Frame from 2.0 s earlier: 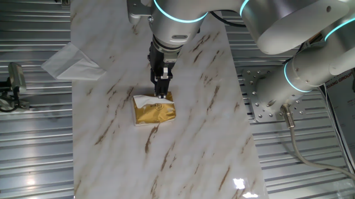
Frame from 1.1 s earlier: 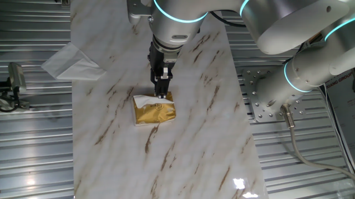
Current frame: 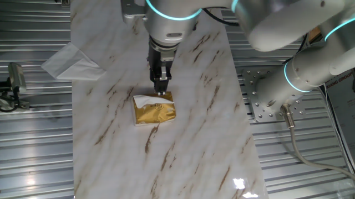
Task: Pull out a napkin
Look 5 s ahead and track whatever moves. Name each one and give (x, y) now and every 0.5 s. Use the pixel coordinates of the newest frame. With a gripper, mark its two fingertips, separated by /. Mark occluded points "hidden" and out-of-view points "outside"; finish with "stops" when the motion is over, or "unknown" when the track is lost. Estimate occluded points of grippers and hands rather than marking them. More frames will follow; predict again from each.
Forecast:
gripper: (159, 92)/(154, 65) (157, 84)/(155, 76) (155, 80)/(155, 80) (156, 80)/(156, 80) (155, 88)/(155, 88) (154, 90)/(154, 90) (153, 91)/(153, 91) (152, 92)/(152, 92) (152, 94)/(152, 94) (153, 97)/(152, 92) (154, 102)/(152, 90)

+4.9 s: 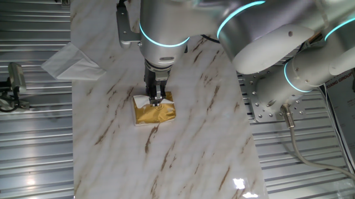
white paper napkin: (152, 101) (152, 101) (152, 101) (152, 101) (152, 101) (153, 100) (155, 98) (158, 97) (160, 96) (163, 97) (165, 96)
gripper: (153, 102)/(151, 90) (153, 103)/(151, 92) (154, 105)/(152, 94) (154, 106)/(153, 95) (154, 100)/(154, 100) (154, 96)/(154, 96) (156, 93)/(156, 93) (158, 91)/(158, 91) (161, 89)/(161, 89) (165, 88)/(165, 88) (168, 87)/(168, 87)

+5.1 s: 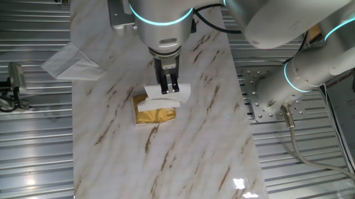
white paper napkin: (165, 96) (163, 97) (159, 100) (156, 102) (152, 107) (149, 110) (146, 113) (143, 116) (141, 118) stops
gripper: (167, 87)/(167, 87) (164, 94)/(164, 94) (162, 96)/(162, 96) (156, 101)/(156, 101) (151, 106)/(151, 106) (146, 112)/(146, 112) (142, 116)/(142, 116) (137, 122)/(137, 122) (133, 126)/(133, 126) stops

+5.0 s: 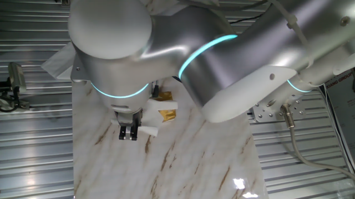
white paper napkin: (141, 118) (141, 118) (141, 118) (140, 118) (140, 117) (138, 115) (135, 112) (133, 110) (132, 107) (130, 106) (129, 104)
gripper: (134, 127)/(134, 127) (134, 128)/(134, 128) (134, 128)/(134, 128) (133, 127)/(133, 127) (132, 127)/(132, 127) (131, 124)/(131, 124) (127, 120)/(127, 120) (124, 115)/(124, 115) (124, 112)/(124, 112) (121, 109)/(121, 109) (120, 105)/(120, 105)

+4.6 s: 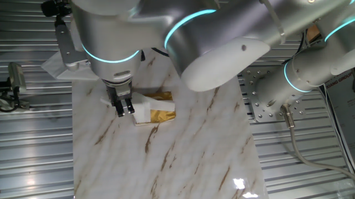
white paper napkin: (130, 106) (128, 104) (127, 102) (124, 102) (118, 104) (115, 105) (115, 106) (116, 106) (116, 107) (109, 109) (104, 107)
gripper: (122, 107)/(122, 107) (119, 103)/(119, 103) (119, 101)/(119, 101) (119, 99)/(119, 99) (118, 96)/(118, 96) (118, 95)/(118, 95) (118, 95)/(118, 95) (118, 96)/(118, 96) (118, 96)/(118, 96) (124, 99)/(112, 94) (125, 99)/(113, 93)

